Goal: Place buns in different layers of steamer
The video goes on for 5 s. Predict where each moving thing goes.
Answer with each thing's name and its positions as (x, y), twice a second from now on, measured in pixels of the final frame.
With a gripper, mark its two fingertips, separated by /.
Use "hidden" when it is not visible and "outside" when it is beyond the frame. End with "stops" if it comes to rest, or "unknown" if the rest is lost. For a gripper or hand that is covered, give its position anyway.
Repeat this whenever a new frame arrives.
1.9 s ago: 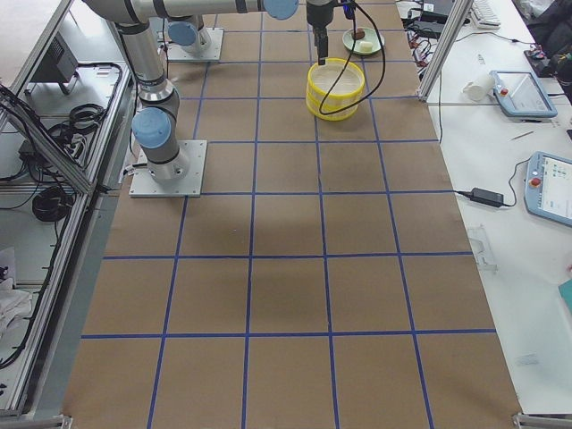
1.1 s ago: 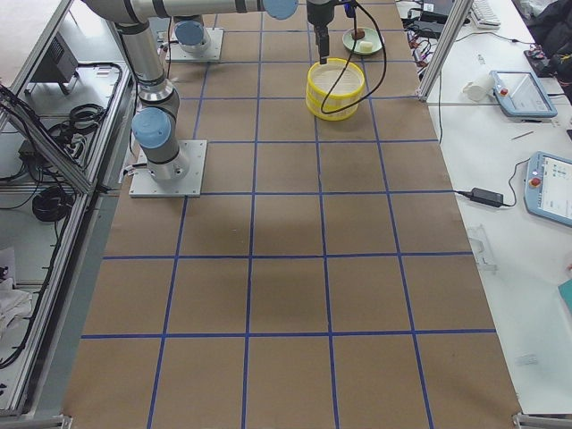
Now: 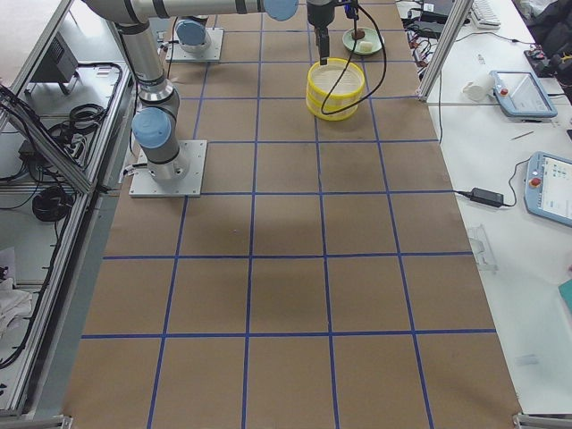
robot's left gripper: (352, 12)/(354, 20) (360, 25)/(360, 33) (365, 35)/(363, 43) (365, 41)/(361, 49) (364, 44)/(360, 51) (363, 48)/(361, 52) (363, 43)/(362, 44) (351, 27)/(351, 28) (348, 28)/(347, 29) (347, 31)/(347, 32) (346, 33)/(346, 34)
robot's right gripper: (320, 47)/(324, 64) (320, 47)/(324, 65) (320, 47)/(324, 65) (320, 48)/(324, 65) (320, 48)/(324, 65) (320, 48)/(324, 65) (322, 47)/(326, 65) (332, 60)/(335, 78) (339, 73)/(339, 90) (341, 83)/(339, 100) (338, 90)/(336, 106)

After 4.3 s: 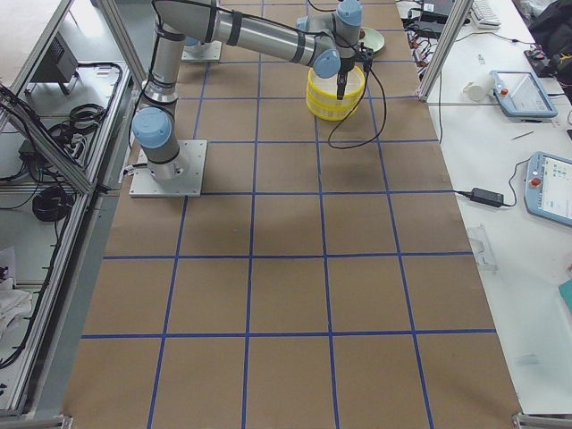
yellow steamer layer: (335, 83) (335, 83) (336, 85) (338, 87) (340, 89) (341, 103) (342, 117) (341, 123) (341, 124) (343, 118) (344, 111)
robot's left gripper: (347, 30)/(347, 31) (346, 33)/(346, 33) (346, 33)/(346, 34) (347, 32)/(347, 33) (348, 36)/(348, 37) (352, 48)/(352, 49) (353, 67)/(353, 68) (348, 85)/(347, 86) (345, 86)/(343, 91) (338, 67)/(336, 75) (336, 37)/(336, 47)
robot's right gripper: (342, 80)/(340, 97) (339, 89)/(337, 105) (338, 93)/(336, 106) (337, 101)/(337, 102) (339, 99)/(339, 101) (343, 117)/(343, 118) (346, 136)/(346, 138) (345, 143)/(345, 145) (344, 144)/(345, 146) (345, 142)/(345, 144) (345, 120)/(344, 122)

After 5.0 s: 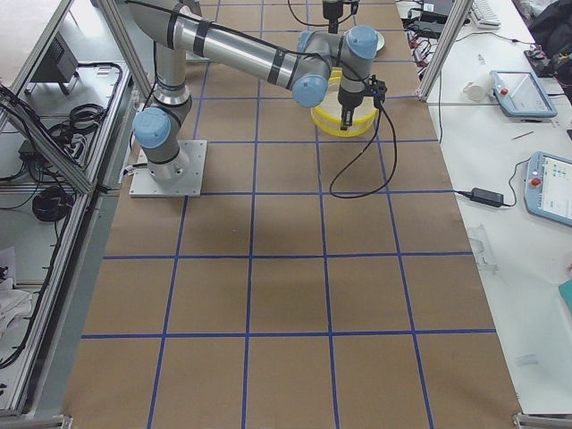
yellow steamer layer: (344, 112) (344, 102) (343, 93) (342, 84) stops
brown bun: hidden hidden hidden (358, 35) (358, 35) (358, 35) (358, 35) (358, 35) (358, 35) (361, 27) (364, 25)
robot's left gripper: (335, 38)/(335, 49) (338, 20)/(341, 31) (345, 21)/(350, 32) (348, 24)/(354, 35) (351, 27)/(357, 37) (352, 32)/(356, 40) (352, 32)/(356, 40) (353, 33)/(358, 40) (353, 35)/(357, 42) (358, 31)/(359, 33) (362, 22)/(364, 24)
robot's right gripper: (345, 122)/(344, 124) (344, 100)/(344, 102) (339, 96)/(338, 97) (336, 97)/(335, 98) (331, 100)/(330, 101) (332, 98)/(331, 99) (331, 96)/(330, 98) (331, 96)/(329, 100) (335, 91)/(329, 103) (335, 84)/(330, 101) (321, 59)/(318, 77)

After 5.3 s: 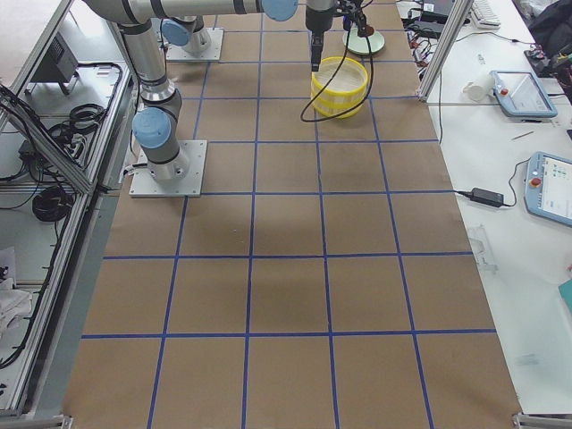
brown bun: (366, 31) (357, 48) (348, 64) (341, 78) stops
robot's left gripper: (363, 30)/(364, 32) (352, 56)/(353, 57) (341, 72)/(341, 74) (337, 70)/(341, 78) (333, 58)/(338, 67) (335, 24)/(341, 33) outside/(327, 0) outside outside/(309, 0) outside/(307, 3) outside/(305, 5)

